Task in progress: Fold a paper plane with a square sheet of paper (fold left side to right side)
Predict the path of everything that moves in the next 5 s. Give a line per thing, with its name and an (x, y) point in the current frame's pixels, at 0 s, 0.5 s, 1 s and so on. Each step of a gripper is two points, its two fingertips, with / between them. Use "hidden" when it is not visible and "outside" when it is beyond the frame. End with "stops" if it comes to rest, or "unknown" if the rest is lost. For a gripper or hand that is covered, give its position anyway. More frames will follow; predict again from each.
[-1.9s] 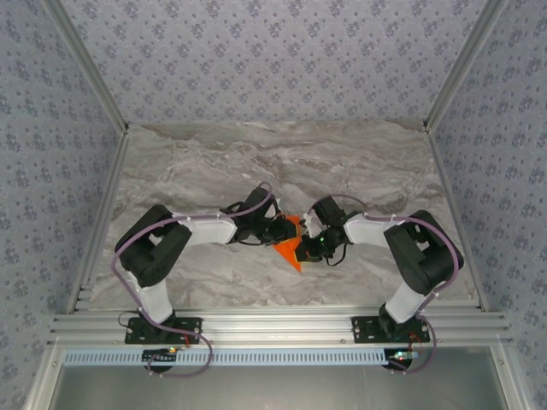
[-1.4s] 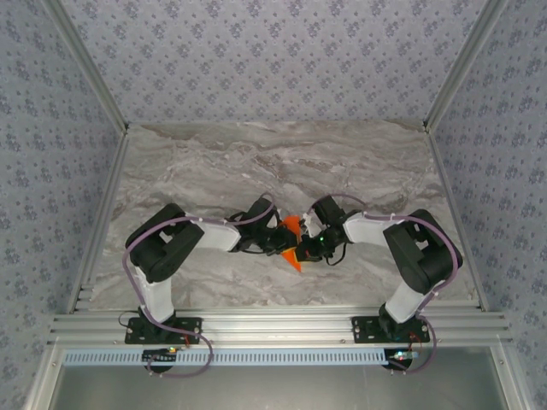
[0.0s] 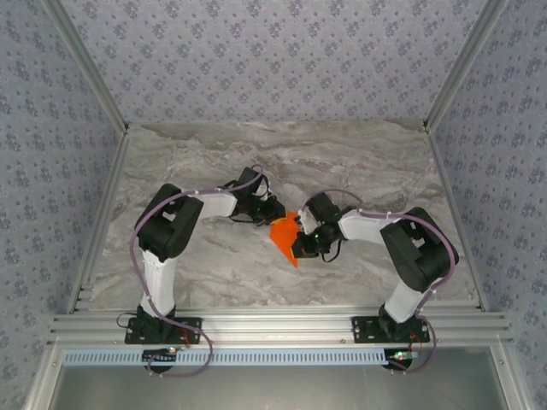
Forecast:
orange paper sheet: (286, 236) (286, 235) (286, 234) (287, 231) (287, 219) (286, 207) (289, 199) (299, 197) (302, 204) (296, 224) (292, 238)
robot's left gripper: (282, 218)/(284, 217) (277, 209)/(279, 208) (255, 194)/(259, 192) (276, 213)/(284, 209) (288, 217)/(291, 215) (284, 183)/(284, 183) (289, 177)/(289, 177) (283, 183)/(289, 178) (227, 185)/(243, 181) (205, 190)/(225, 185) (209, 194)/(228, 190)
robot's right gripper: (295, 259)/(296, 259) (295, 259)/(295, 259) (293, 257)/(296, 257) (305, 227)/(320, 226) (312, 230)/(330, 231) (306, 224)/(316, 230) (286, 218)/(290, 222) (292, 214)/(292, 214) (305, 224)/(306, 224) (312, 230)/(313, 230) (300, 253)/(306, 238)

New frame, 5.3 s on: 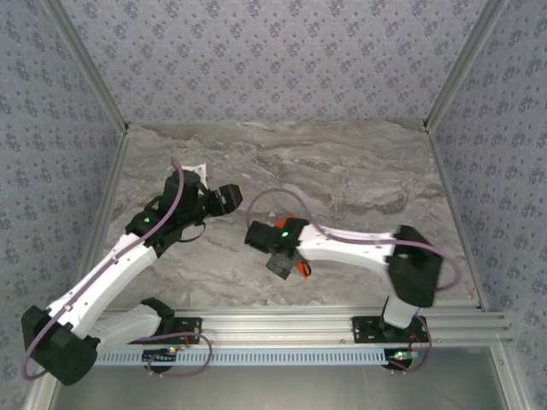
robot's left gripper: (219, 197)/(238, 192) (262, 225)/(279, 220) (281, 229)/(292, 225) (283, 223)/(284, 223) (283, 219)/(283, 219) (285, 220)/(285, 220) (285, 226)/(286, 225) (273, 224)/(287, 227) (291, 254)/(308, 264) (291, 250)/(308, 260) (293, 252)/(304, 260)
robot's right gripper: (285, 264)/(302, 237) (302, 229)/(327, 221) (315, 225)/(333, 226) (308, 227)/(320, 229) (300, 223)/(307, 224) (300, 224)/(302, 225) (305, 229)/(305, 229) stops

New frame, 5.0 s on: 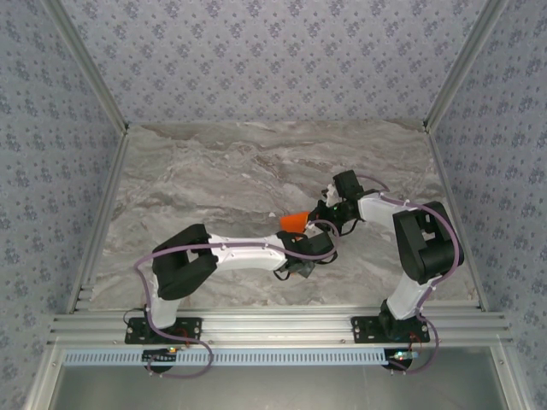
orange paper sheet: (297, 238) (297, 238) (297, 238) (299, 235) (301, 231) (309, 227) stops
robot's left gripper: (293, 252)/(304, 259) (295, 254)/(301, 258) (297, 257)/(300, 258) (298, 251)/(301, 252) (300, 248)/(302, 248) (305, 246)/(306, 246) (306, 250)/(307, 250) (308, 250)/(308, 249) (309, 249)/(312, 248) (302, 241)/(309, 239) (293, 229)/(301, 225)
robot's right gripper: (306, 226)/(306, 226) (307, 227)/(307, 227) (305, 225)/(308, 227) (320, 205)/(335, 212) (314, 225)/(328, 229) (306, 231)/(319, 234) stops

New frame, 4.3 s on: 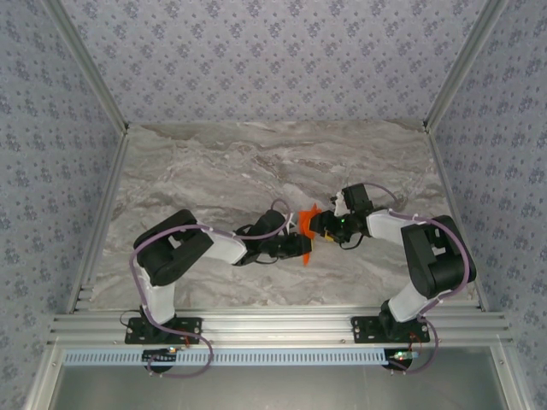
robot's left gripper: (306, 248)/(312, 247) (292, 231)/(300, 227) (298, 228)/(305, 224) (304, 225)/(304, 225) stops
robot's right gripper: (309, 229)/(320, 235) (309, 229)/(320, 235) (309, 229)/(320, 235) (309, 229)/(320, 235) (309, 211)/(322, 220) (304, 208)/(317, 218) stops

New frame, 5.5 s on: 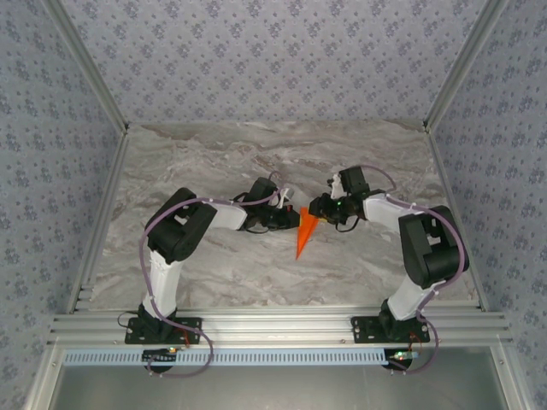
robot's left gripper: (301, 224)/(301, 224) (301, 224)/(301, 224) (302, 224)/(302, 224) (302, 224)/(302, 224) (298, 224)/(302, 223) (305, 231)/(309, 231) (308, 240)/(311, 240) (304, 243)/(309, 243) stops

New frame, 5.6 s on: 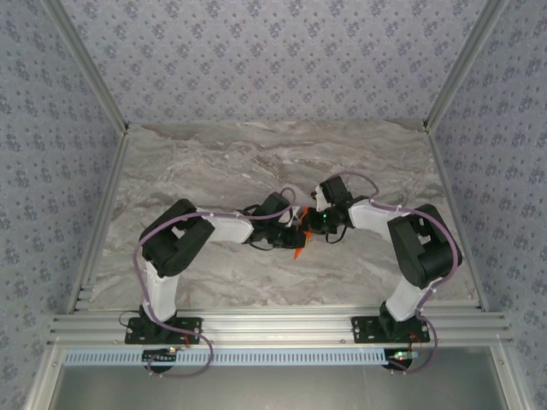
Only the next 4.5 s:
robot's right gripper: (302, 228)/(303, 228) (305, 229)/(306, 229) (308, 228)/(309, 228) (314, 225)/(315, 225) (317, 222)/(318, 223) (322, 218)/(323, 219) (323, 217)/(323, 218) (330, 208)/(331, 209) (328, 202)/(329, 202) (310, 221)/(311, 222)

